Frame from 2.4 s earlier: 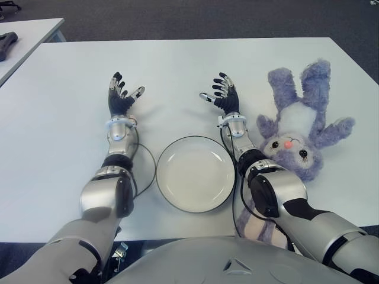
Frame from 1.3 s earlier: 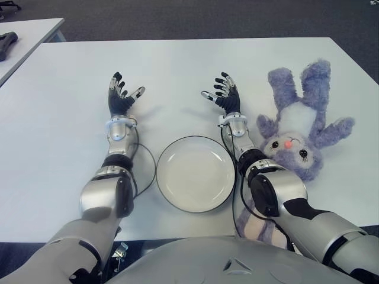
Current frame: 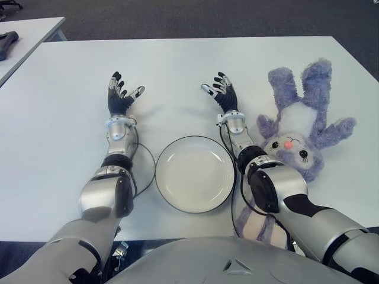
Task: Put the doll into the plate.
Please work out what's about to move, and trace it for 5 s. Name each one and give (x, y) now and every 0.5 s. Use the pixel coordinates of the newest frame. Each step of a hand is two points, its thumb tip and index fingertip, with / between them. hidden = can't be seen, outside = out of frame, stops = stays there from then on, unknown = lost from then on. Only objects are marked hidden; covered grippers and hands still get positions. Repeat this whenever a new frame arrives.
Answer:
purple plush rabbit doll: (295, 144) (295, 144) (295, 144) (295, 144) (295, 144) (295, 144) (296, 145) (297, 146) (303, 153) (311, 157) (320, 162)
right robot hand: (202, 86)/(219, 73) (199, 79)/(216, 64) (200, 63)/(220, 41) (201, 54)/(222, 28) (200, 44)/(221, 14) (204, 33)/(225, 2) (221, 23)/(249, 1) (239, 13)/(273, 0) (241, 50)/(276, 0) (250, 68)/(281, 10) (259, 86)/(285, 21)

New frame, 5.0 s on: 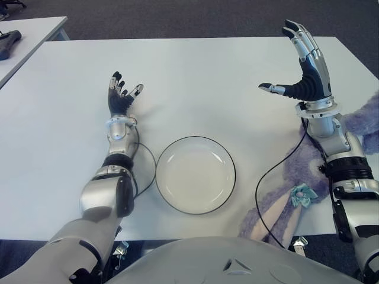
right robot hand: (259, 86)/(285, 21) (258, 88)/(283, 23) (257, 89)/(281, 26) (256, 89)/(279, 27) (252, 92)/(271, 28) (251, 78)/(270, 11) (252, 66)/(277, 0) (276, 38)/(308, 0) (297, 17)/(330, 0) (304, 10)/(338, 0) (306, 8)/(340, 0)

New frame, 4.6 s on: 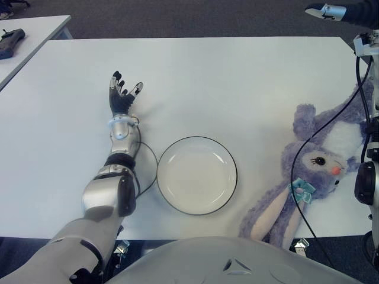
purple plush rabbit doll: (320, 160) (320, 160) (320, 160) (320, 160) (321, 161) (326, 167) (326, 167) (322, 160) (322, 161) (323, 162) (324, 163)
right robot hand: (305, 9)/(339, 0) (306, 8)/(340, 0) (306, 8)/(340, 0) (306, 7)/(340, 0) (307, 18)/(340, 1) (310, 76)/(335, 9) (281, 140)/(280, 99) (280, 139)/(277, 100) (280, 143)/(275, 105) (280, 147)/(274, 108) (282, 153)/(273, 114)

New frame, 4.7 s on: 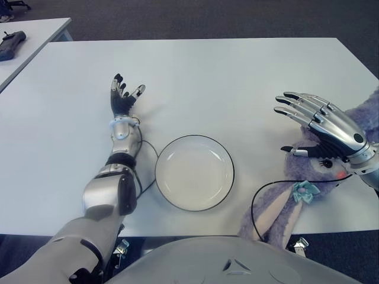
right robot hand: (281, 149)/(274, 109) (284, 156)/(273, 118) (286, 161)/(272, 125) (286, 159)/(272, 124) (285, 146)/(275, 113) (282, 139)/(281, 116) (277, 134)/(293, 124) (273, 130)/(298, 124) (268, 130)/(293, 122) (264, 128)/(272, 109) (270, 145)/(264, 110)

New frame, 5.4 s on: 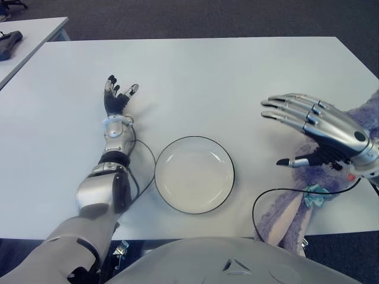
purple plush rabbit doll: (329, 161) (329, 161) (329, 162) (329, 163) (331, 164) (337, 165) (341, 165) (340, 164) (338, 162) (336, 160) (334, 158)
right robot hand: (277, 163)/(261, 114) (275, 175)/(256, 132) (274, 183)/(251, 145) (272, 185)/(248, 152) (276, 188)/(249, 153) (285, 186)/(268, 154) (290, 184)/(281, 150) (289, 177)/(285, 145) (287, 175)/(282, 141) (284, 173)/(278, 138) (282, 172)/(274, 134)

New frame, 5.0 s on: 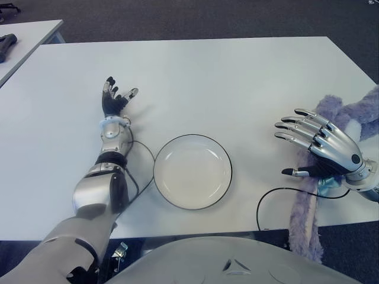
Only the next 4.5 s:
purple plush rabbit doll: (334, 158) (339, 160) (342, 160) (343, 158) (341, 156) (338, 154) (323, 143) (298, 132) (270, 121) (254, 116)
right robot hand: (282, 172)/(274, 134) (290, 175)/(286, 138) (297, 176)/(298, 140) (299, 173)/(304, 138) (296, 169)/(301, 136) (291, 166)/(294, 135) (273, 157)/(273, 126) (247, 152)/(242, 119) (219, 150)/(211, 113) (198, 159)/(186, 121)

